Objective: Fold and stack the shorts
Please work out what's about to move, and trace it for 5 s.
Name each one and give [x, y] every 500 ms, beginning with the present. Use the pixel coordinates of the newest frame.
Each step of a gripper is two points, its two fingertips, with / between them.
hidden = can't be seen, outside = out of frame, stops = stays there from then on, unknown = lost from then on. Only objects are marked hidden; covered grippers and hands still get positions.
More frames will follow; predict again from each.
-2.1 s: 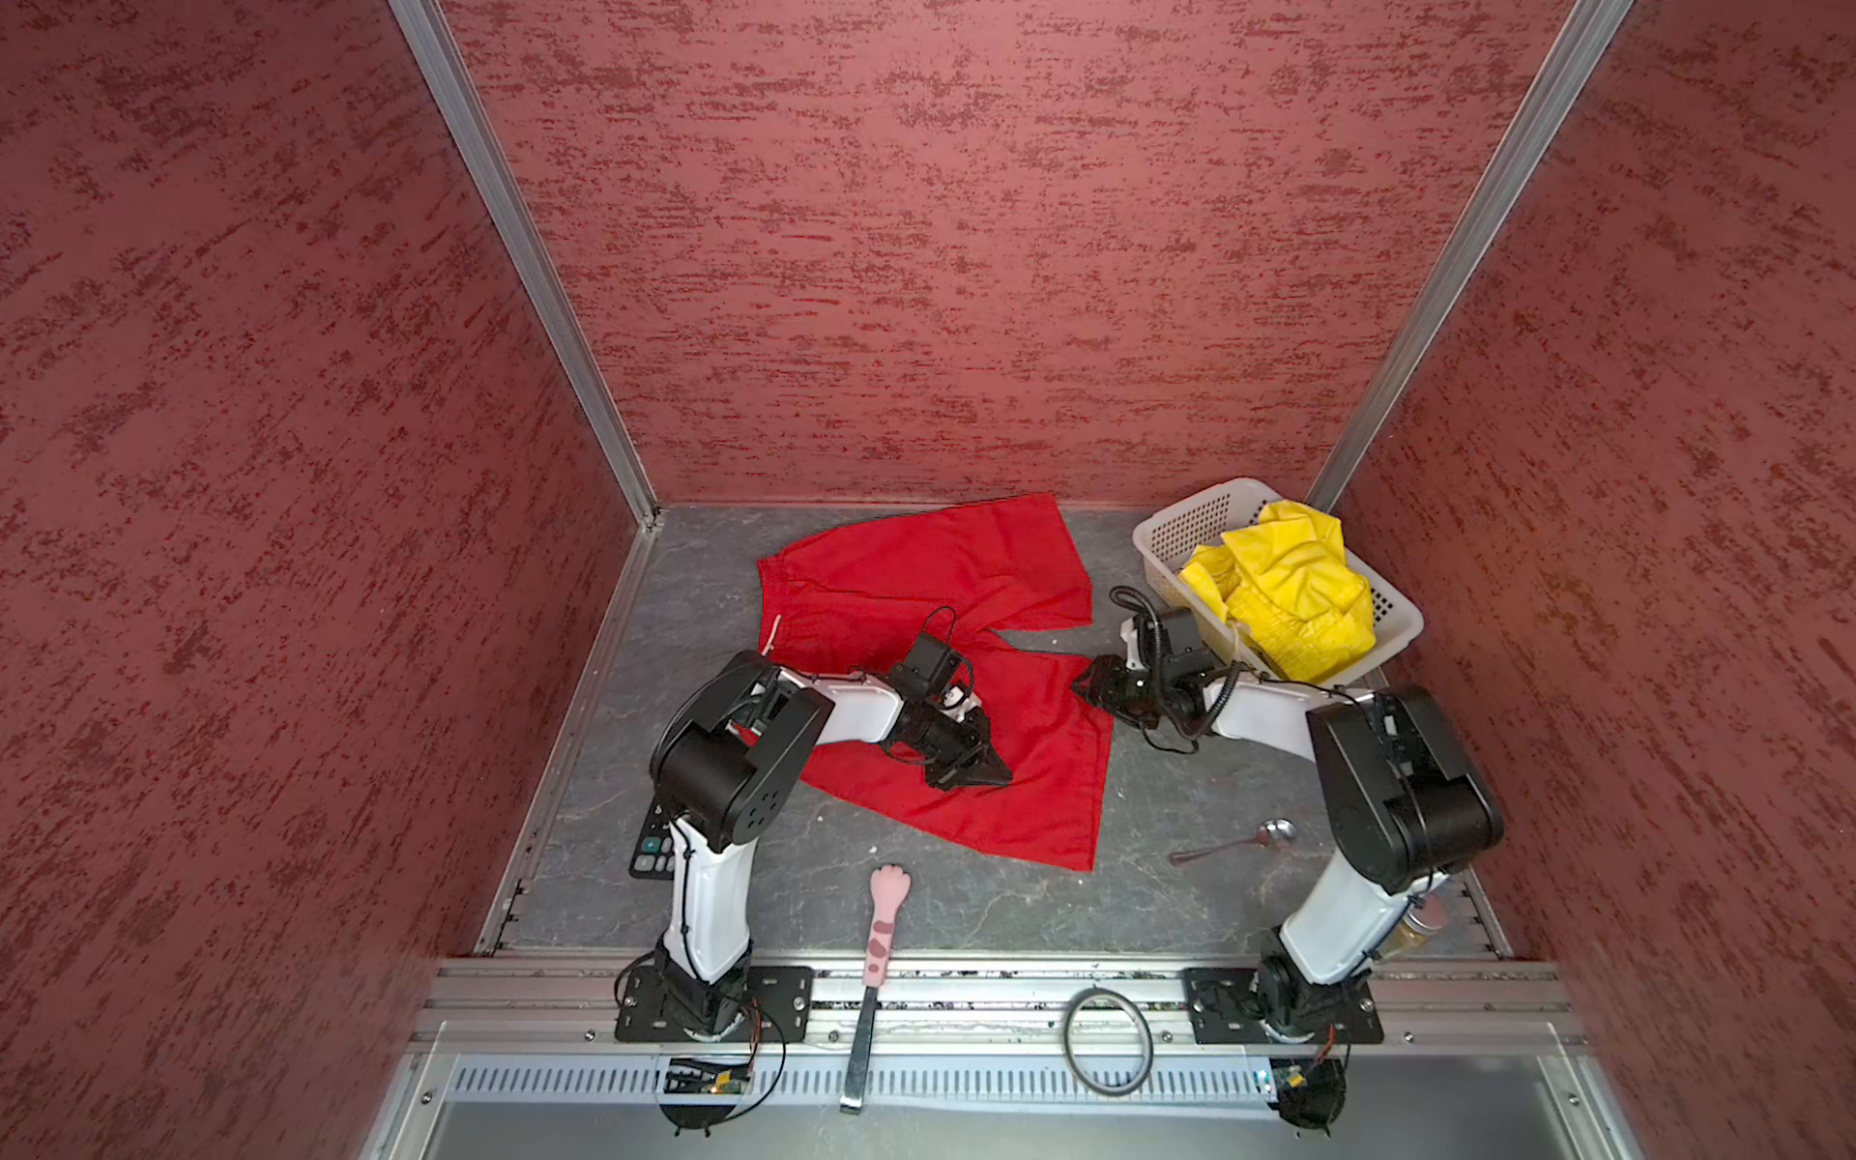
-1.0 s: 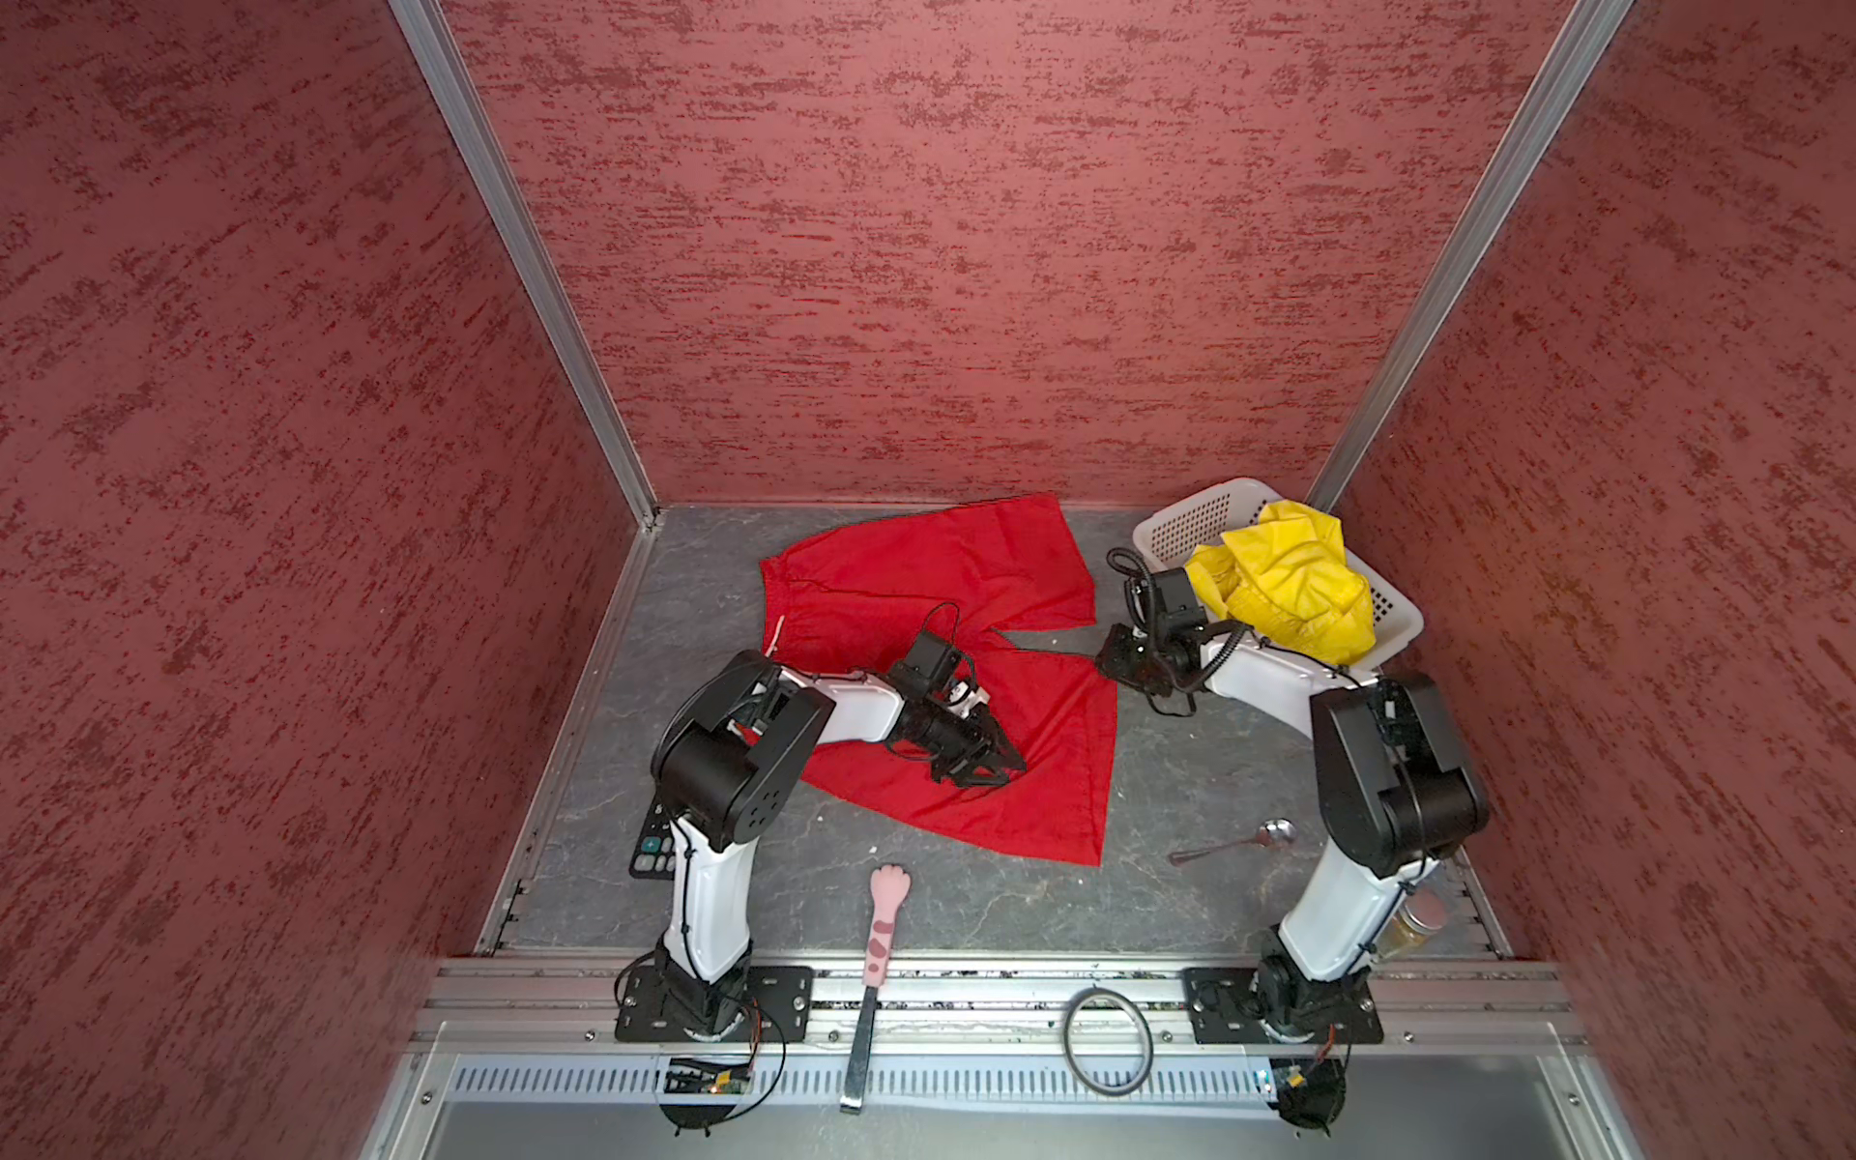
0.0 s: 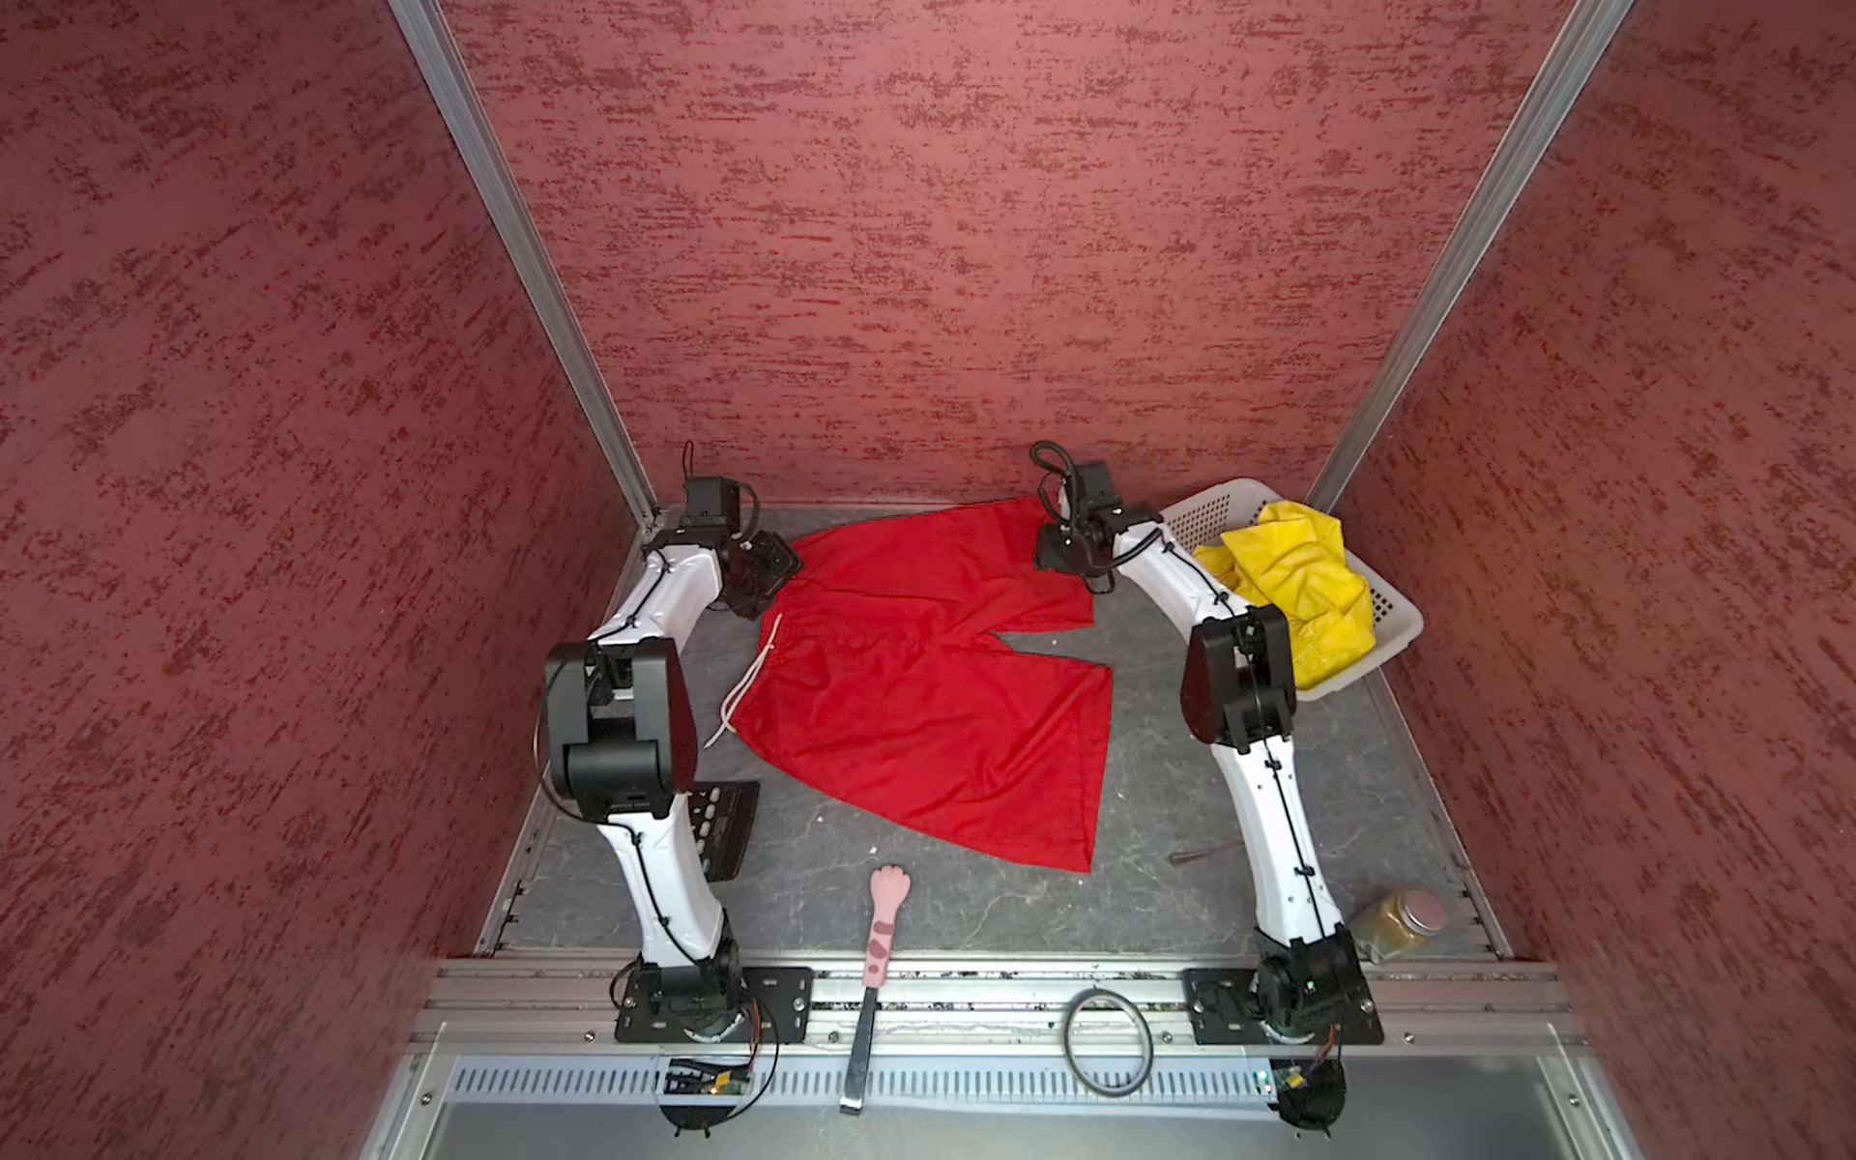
red shorts: [937, 679] [937, 682] [937, 686] [937, 690] [939, 690] [941, 690] [942, 690] [930, 659] [914, 682] [896, 719] [892, 742]
robot's left gripper: [772, 596]/[800, 565] [734, 590]/[761, 558] [741, 592]/[768, 560] [749, 581]/[777, 550] [762, 580]/[793, 549] [773, 575]/[793, 556] [785, 564]/[786, 563] [762, 509]/[763, 508] [741, 541]/[742, 540] [742, 611]/[742, 609] [739, 600]/[739, 599]
robot's right gripper: [1038, 553]/[1069, 557] [1013, 603]/[1043, 603] [1019, 616]/[1052, 616] [1064, 504]/[1101, 511] [1050, 532]/[1090, 538] [1048, 526]/[1085, 537] [1052, 539]/[1052, 540] [1090, 484]/[1090, 484] [979, 659]/[979, 659] [947, 825]/[948, 825] [959, 837]/[959, 837]

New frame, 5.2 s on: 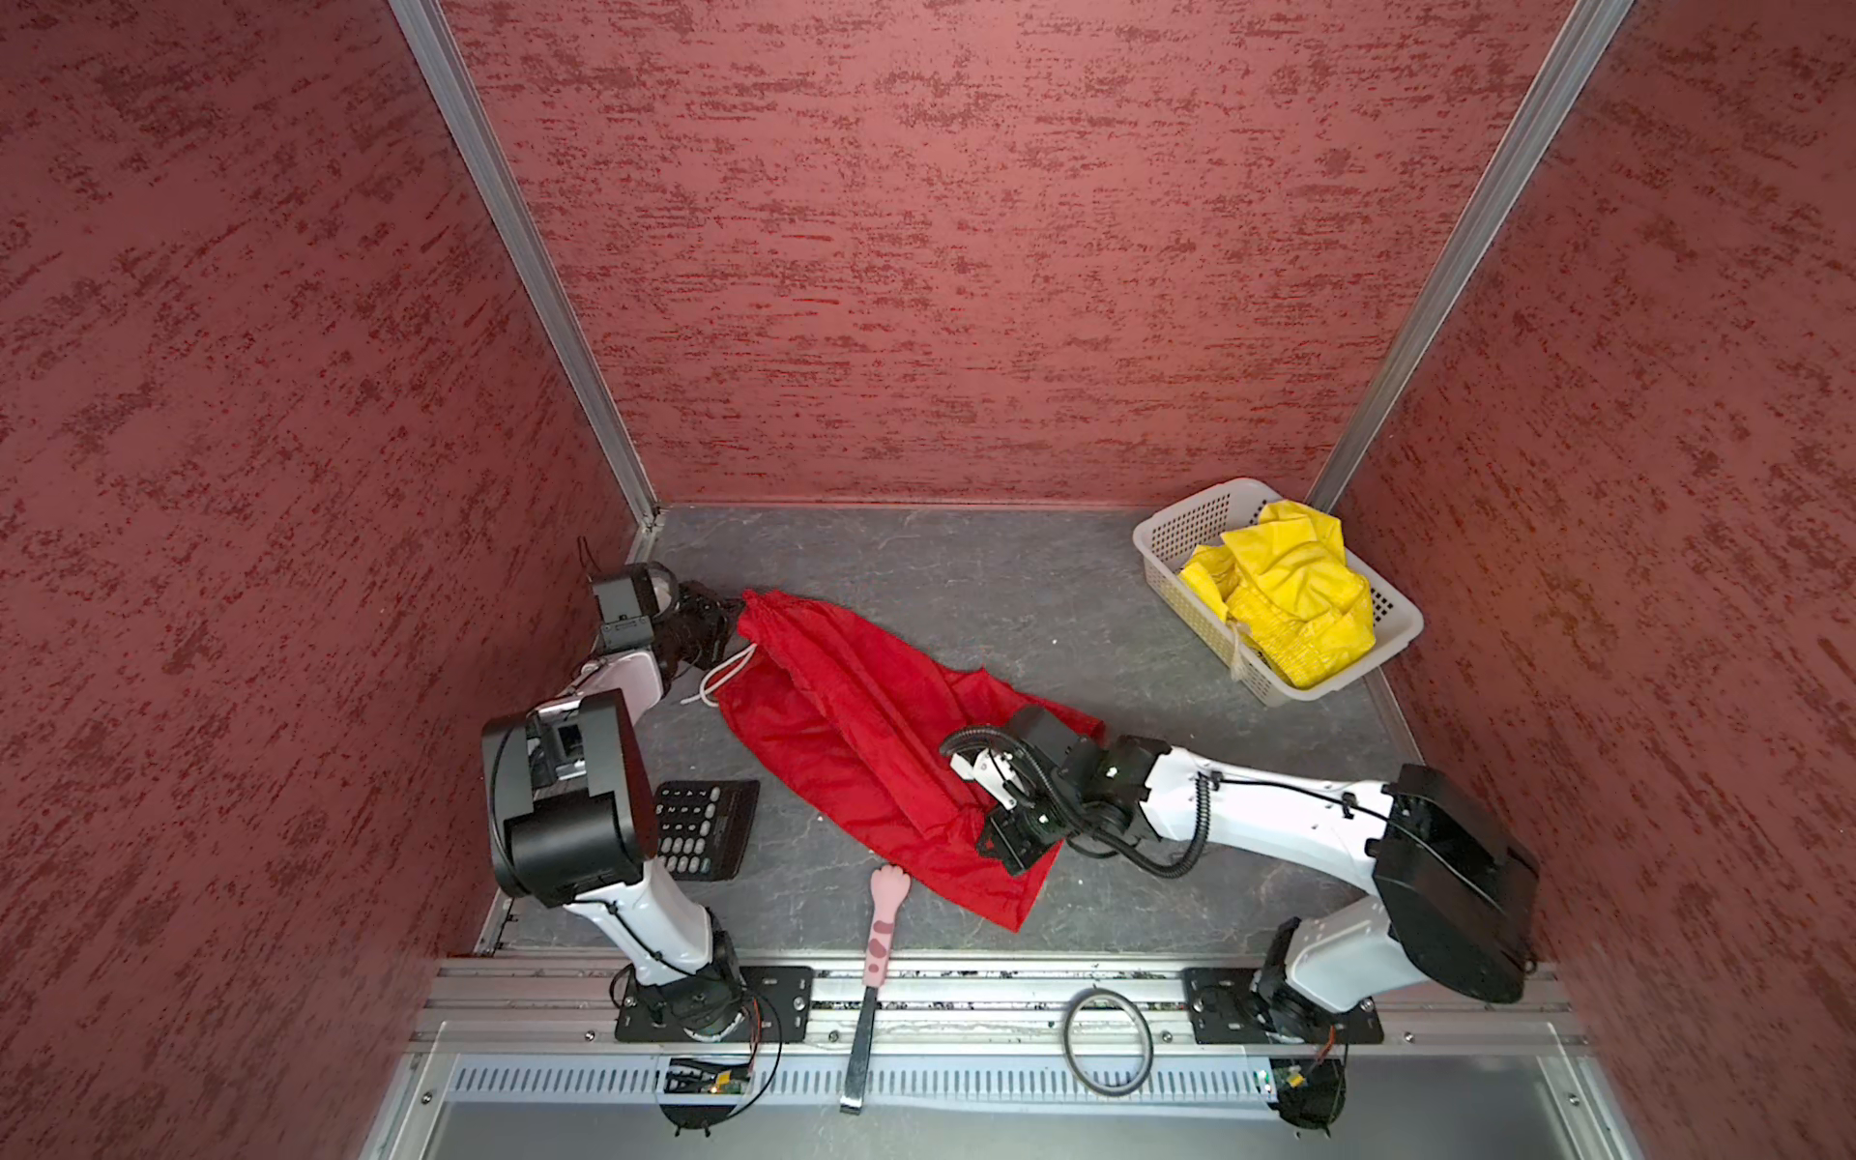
red shorts: [890, 751] [899, 766] [914, 655] [940, 681] [966, 708] [965, 711] [945, 731] [950, 724] [944, 688] [940, 670] [940, 670]
robot's left gripper: [740, 603]/[740, 602] [736, 666]/[736, 665] [763, 576]/[763, 575] [767, 570]/[767, 569] [786, 624]/[786, 622] [799, 639]/[802, 634] [782, 696]/[782, 695] [785, 710]/[785, 709] [782, 692]/[783, 691] [777, 693]/[798, 663] [818, 669]/[874, 655]
robot's right gripper: [978, 855]/[979, 854] [1005, 882]/[1005, 882] [1034, 717]/[1035, 718] [1090, 678]/[1091, 678] [1114, 757]/[1126, 762] [1124, 700]/[1163, 714] [1023, 729]/[1023, 729] [989, 804]/[989, 804] [1022, 720]/[1022, 720] [1019, 682]/[1037, 683] [1033, 676]/[1059, 678]

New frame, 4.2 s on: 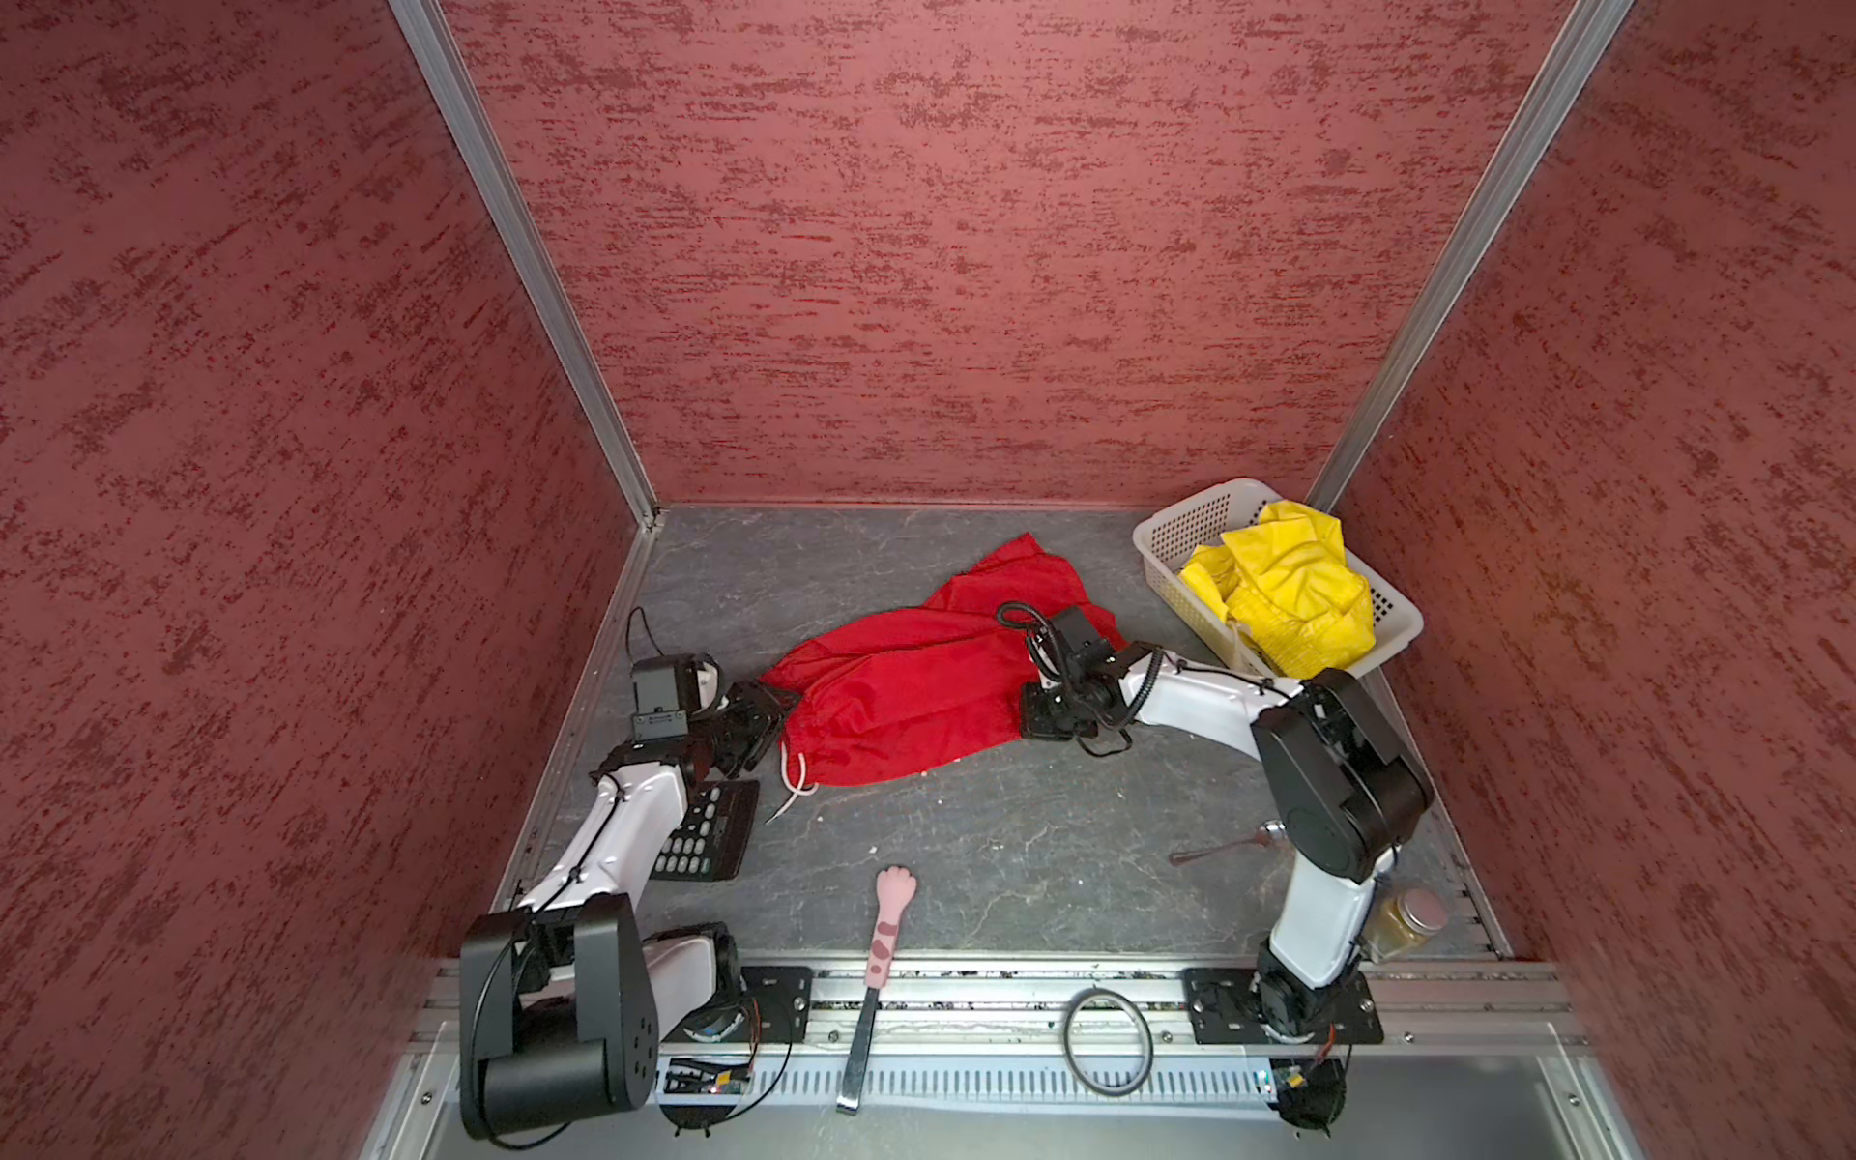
robot's left gripper: [780, 725]/[798, 697] [801, 657]/[836, 629] [818, 688]/[876, 681] [858, 685]/[859, 685] [853, 786]/[854, 786] [863, 814]/[901, 813] [833, 762]/[898, 760] [836, 814]/[877, 815] [844, 762]/[845, 762] [790, 643]/[791, 643] [756, 627]/[757, 627]
robot's right gripper: [1024, 727]/[1025, 727] [1019, 668]/[1043, 668] [1046, 684]/[1073, 687] [1053, 683]/[1080, 687] [1052, 681]/[1081, 687] [1062, 631]/[1103, 644] [1040, 625]/[1079, 638] [1056, 637]/[1056, 637] [1070, 576]/[1070, 576] [1031, 413]/[1031, 413] [1020, 492]/[1020, 492]

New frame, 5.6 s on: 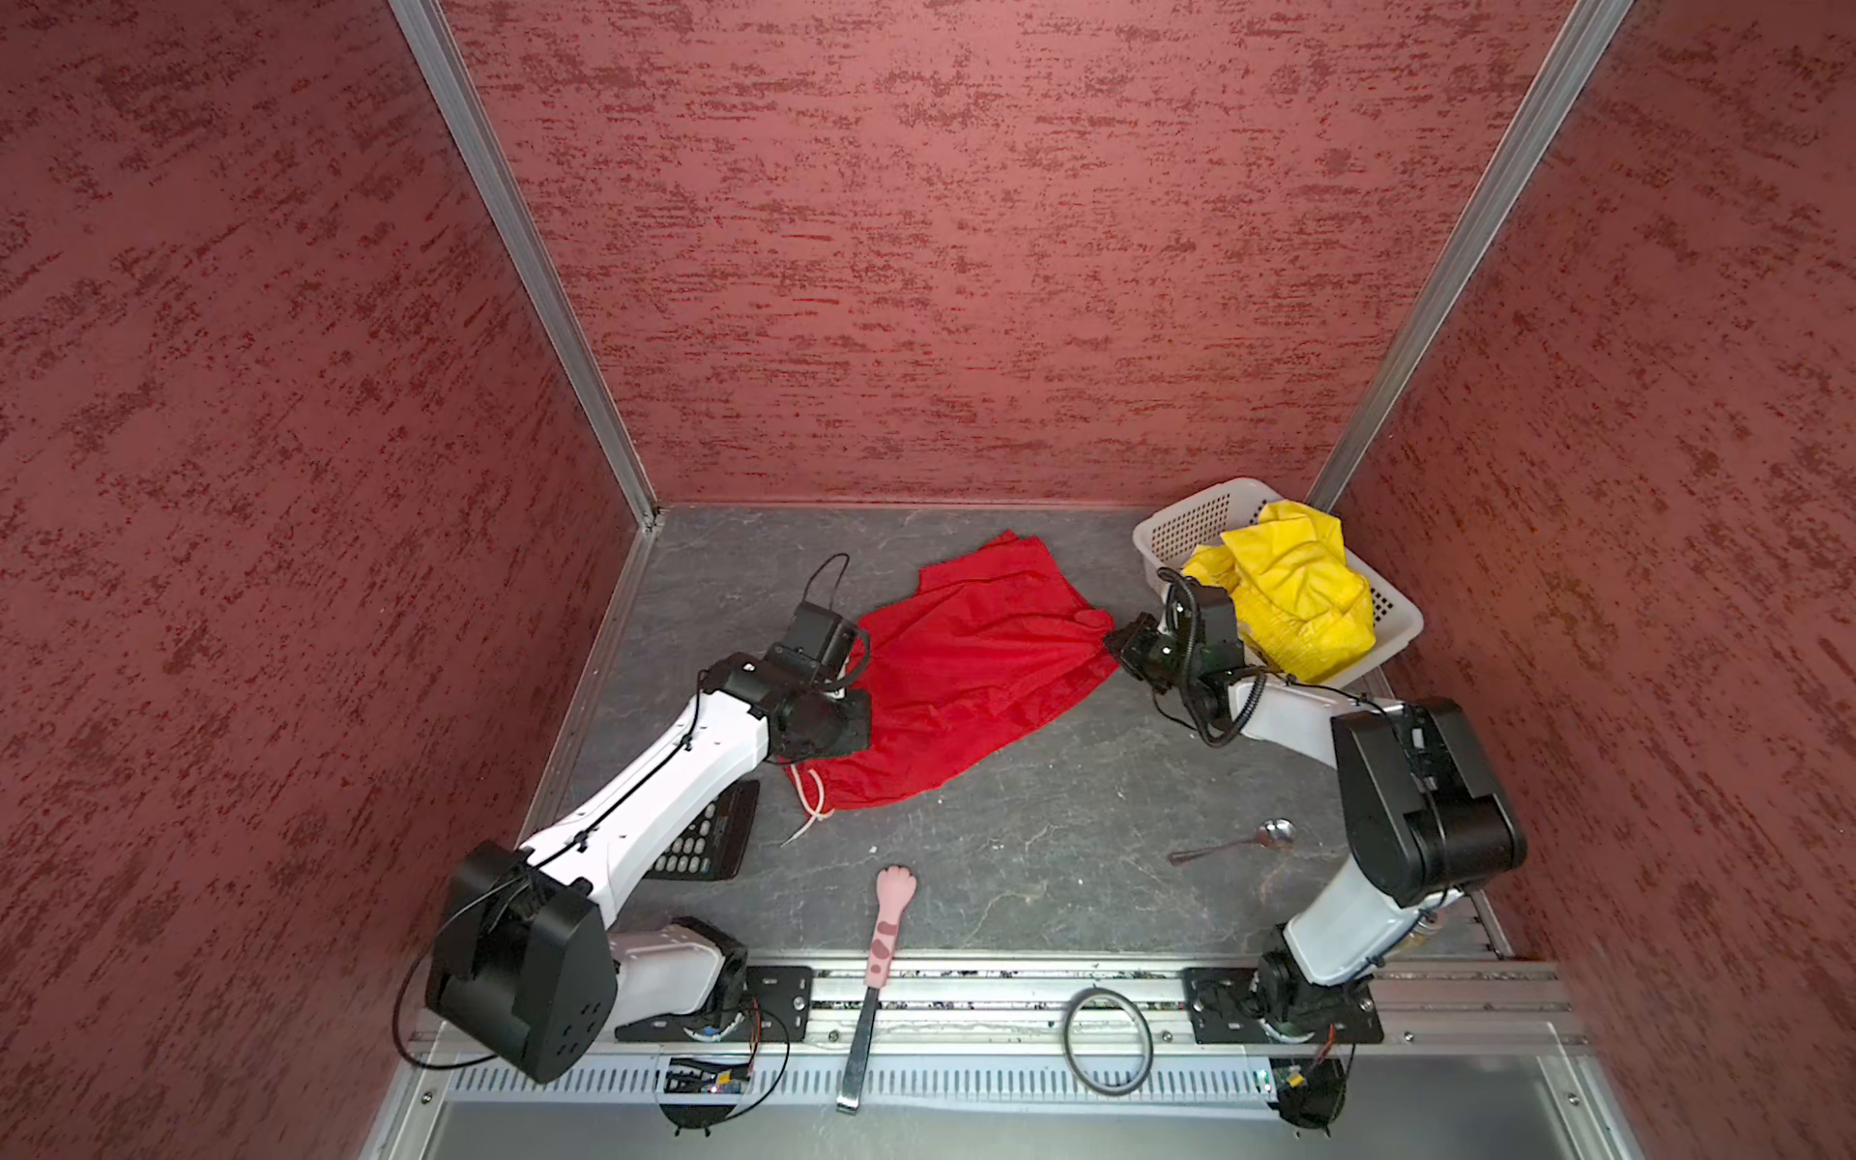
red shorts: [957, 667] [980, 664] [983, 667] [954, 676] [945, 693] [995, 676] [1002, 668] [1010, 660] stops
robot's left gripper: [851, 736]/[852, 736] [891, 809]/[892, 809] [845, 816]/[860, 816] [801, 740]/[838, 732] [829, 753]/[857, 743] [892, 608]/[916, 597] [891, 607]/[921, 596] [884, 632]/[911, 620] [841, 625]/[862, 613] [851, 649]/[873, 638] [861, 567]/[886, 556]
robot's right gripper: [1108, 636]/[1108, 636] [1142, 641]/[1145, 643] [1147, 639]/[1172, 662] [1063, 654]/[1066, 655] [1038, 718]/[1038, 718] [1041, 705]/[1053, 705] [1148, 696]/[1179, 712] [1146, 702]/[1170, 721] [1181, 670]/[1181, 671] [1167, 690]/[1200, 708] [1055, 750]/[1092, 748]

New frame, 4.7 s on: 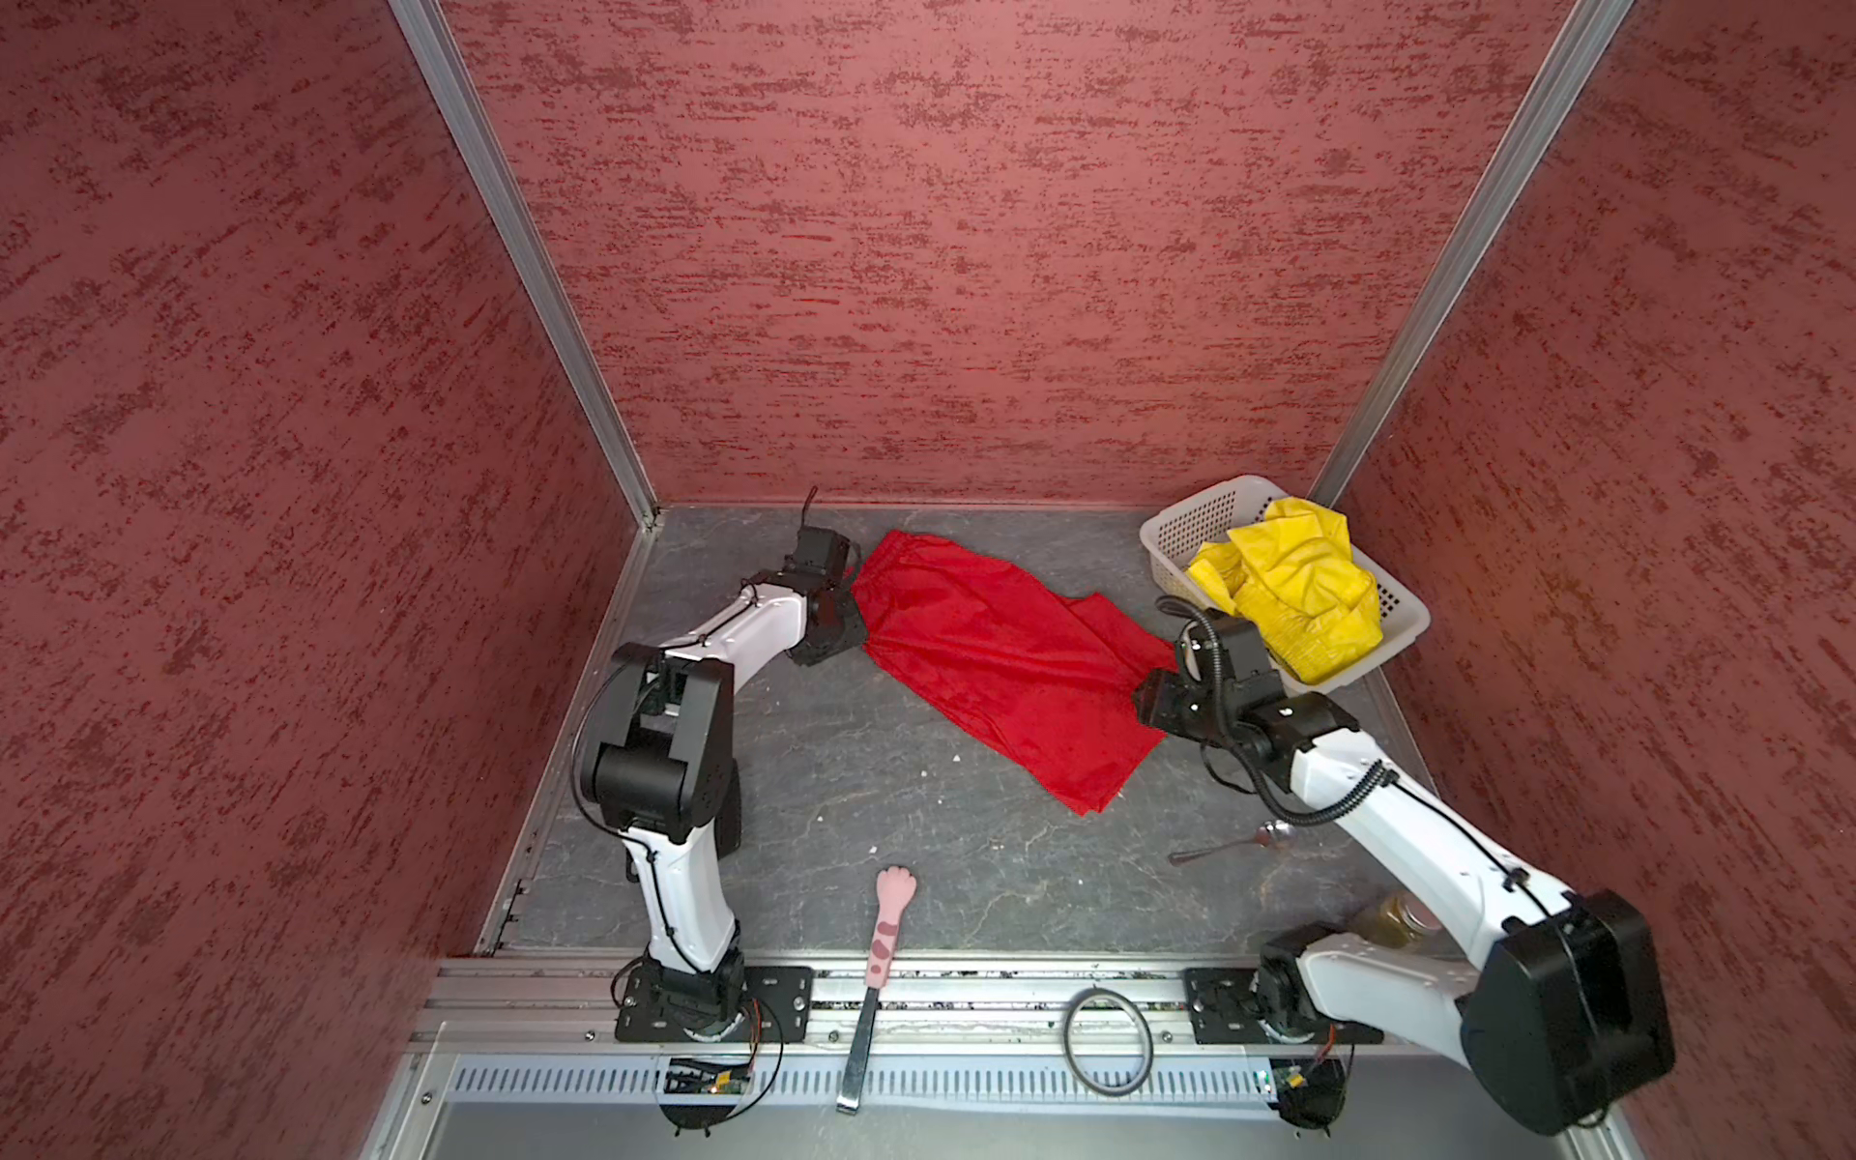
red shorts: [1015, 661] [1021, 658] [1006, 673] [1001, 687] [993, 716] [997, 712] [1003, 705] [1009, 705] [1014, 705] [1002, 703] [962, 700]
robot's left gripper: [827, 646]/[853, 635] [885, 582]/[907, 573] [860, 636]/[880, 627] [847, 676]/[868, 664] [830, 729]/[872, 691] [707, 695]/[743, 631] [707, 753]/[741, 686] [754, 758]/[790, 695] [808, 719]/[845, 663] [848, 681]/[850, 677] [811, 635]/[814, 631]
robot's right gripper: [1135, 695]/[1173, 706] [1046, 764]/[1082, 763] [1074, 784]/[1110, 788] [1107, 766]/[1148, 785] [977, 676]/[1036, 665] [820, 768]/[873, 716] [817, 792]/[851, 754] [870, 742]/[871, 741] [851, 729]/[852, 728] [847, 723]/[859, 716] [983, 668]/[983, 668]

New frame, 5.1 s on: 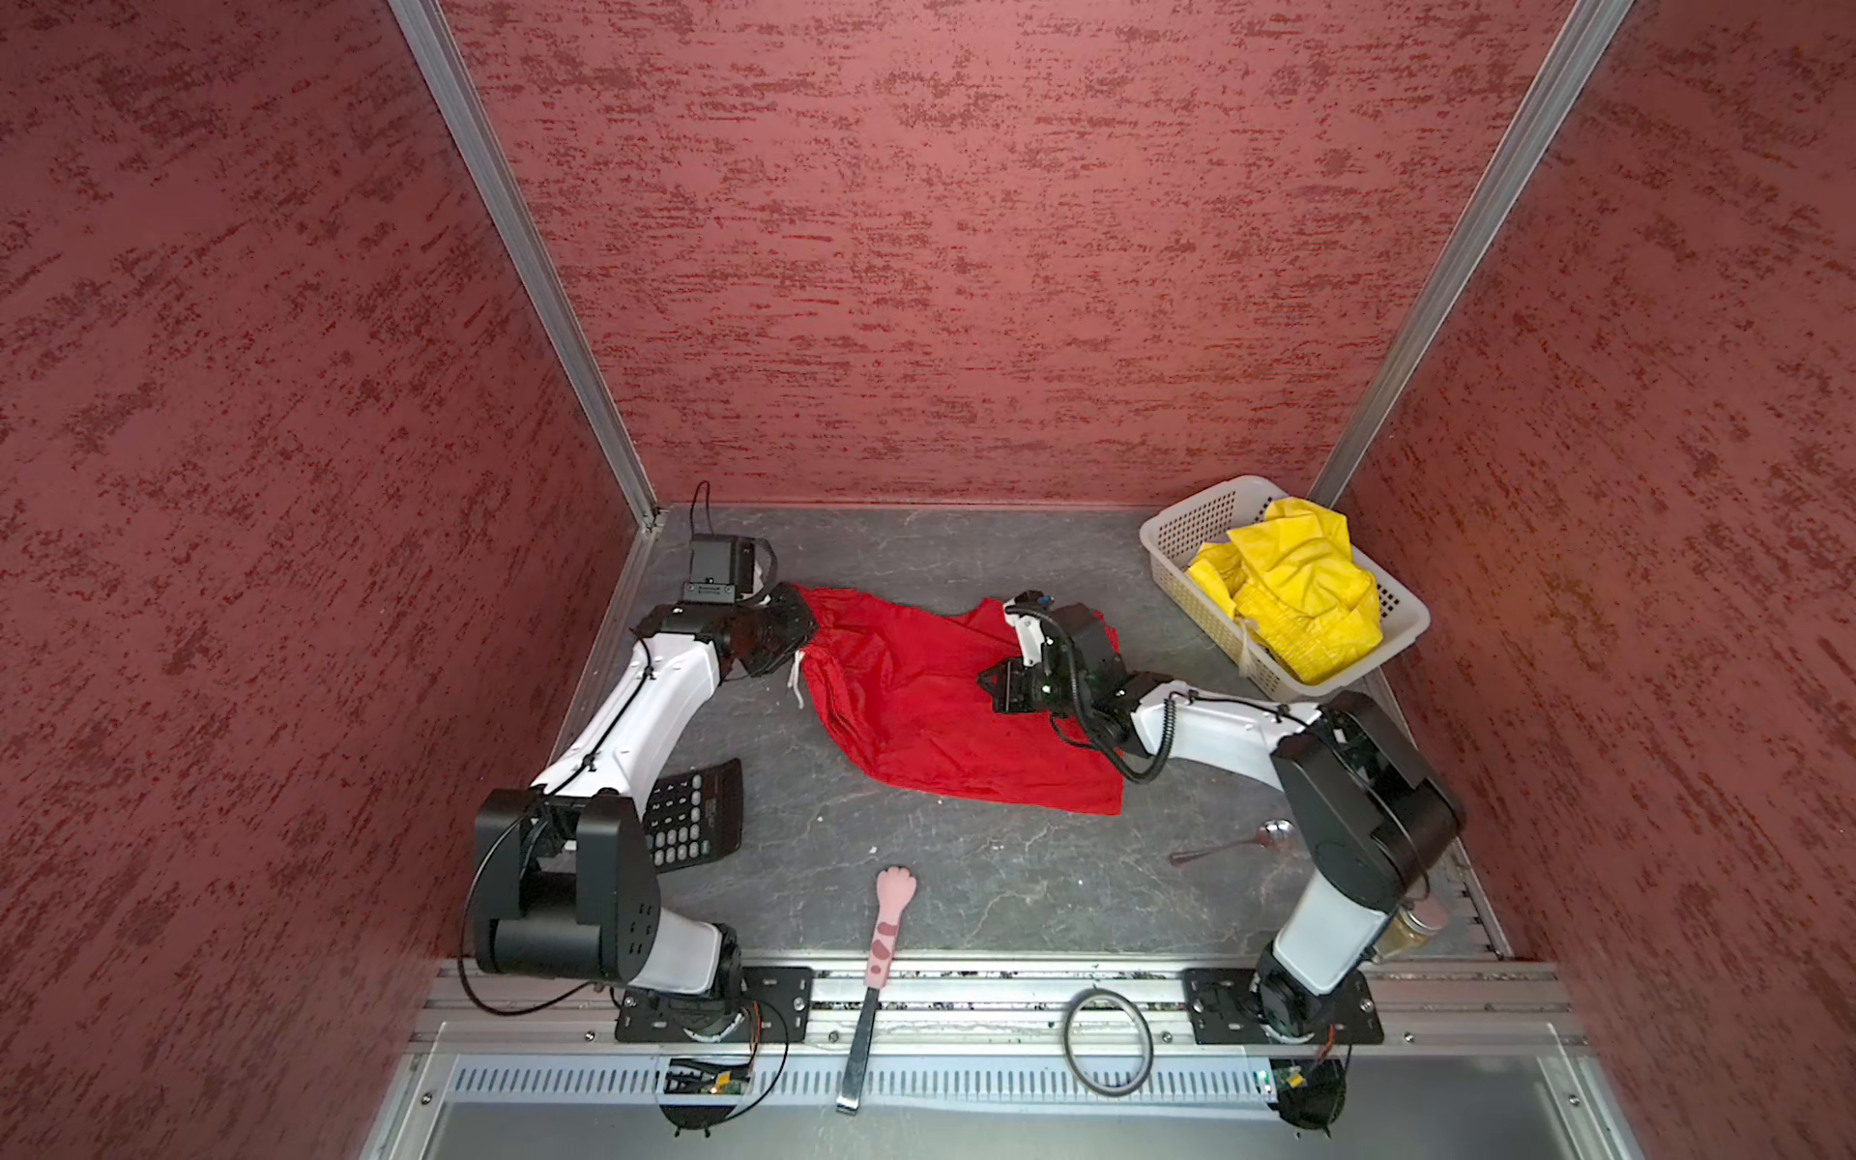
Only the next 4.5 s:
red shorts: [954, 699] [954, 708] [954, 716] [964, 710] [960, 710] [959, 711] [966, 713] [966, 713] [982, 705] [997, 698]
robot's left gripper: [812, 630]/[816, 626] [829, 604]/[834, 601] [875, 629]/[881, 628] [891, 619]/[897, 620] [945, 636]/[952, 637] [991, 680]/[1060, 676] [874, 696]/[929, 679] [883, 729]/[919, 715] [896, 736]/[926, 723] [878, 730]/[939, 706]
robot's right gripper: [978, 679]/[978, 679] [904, 691]/[904, 691] [952, 706]/[952, 706] [1063, 766]/[1063, 766] [1047, 764]/[1047, 765] [1051, 767]/[1051, 767] [1024, 697]/[1049, 707] [997, 725]/[1021, 739] [991, 722]/[991, 722] [984, 662]/[986, 663]

